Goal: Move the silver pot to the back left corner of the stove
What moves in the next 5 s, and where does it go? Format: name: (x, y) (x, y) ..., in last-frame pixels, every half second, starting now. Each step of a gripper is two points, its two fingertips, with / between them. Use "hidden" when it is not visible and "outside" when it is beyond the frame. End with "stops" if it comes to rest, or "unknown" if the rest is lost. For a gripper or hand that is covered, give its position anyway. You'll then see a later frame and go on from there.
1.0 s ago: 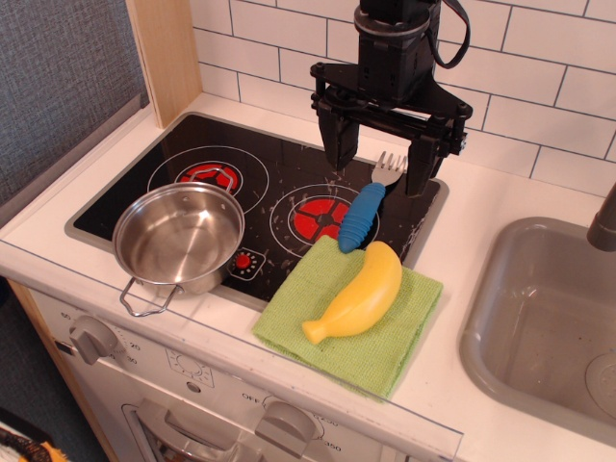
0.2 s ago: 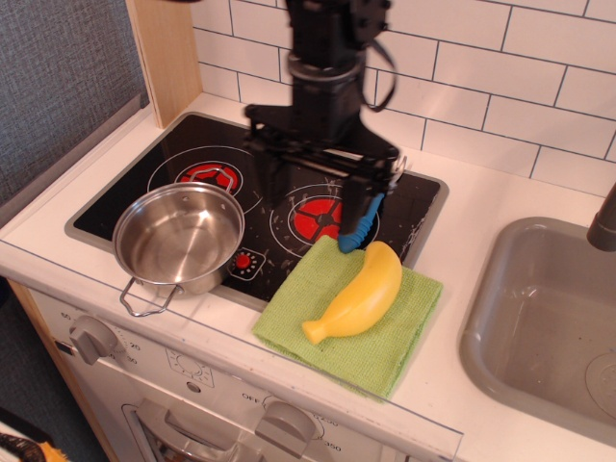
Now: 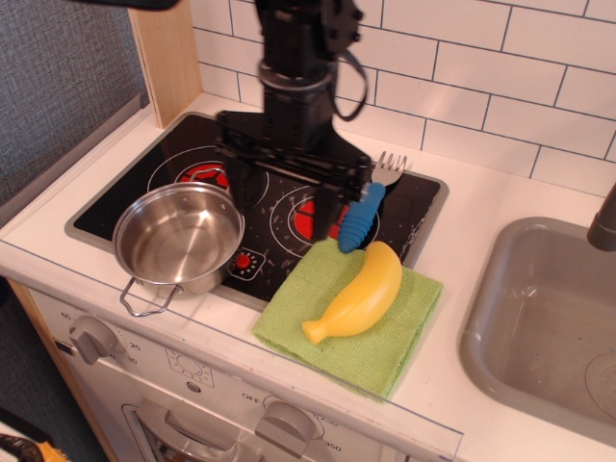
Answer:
silver pot: (179, 242) (179, 242) (179, 242) (180, 241) (180, 241) (180, 197) (171, 128) (183, 127) (196, 126) (202, 127) (203, 127)
black robot gripper: (244, 211)/(319, 241) (216, 231)/(286, 257) (187, 250)/(254, 272) (205, 257)/(247, 272) (222, 263)/(240, 272) (221, 204)/(239, 212) (208, 136)/(224, 144) (218, 133)/(233, 141) (234, 132)/(248, 141) (215, 92)/(263, 106) (238, 120)/(296, 137)

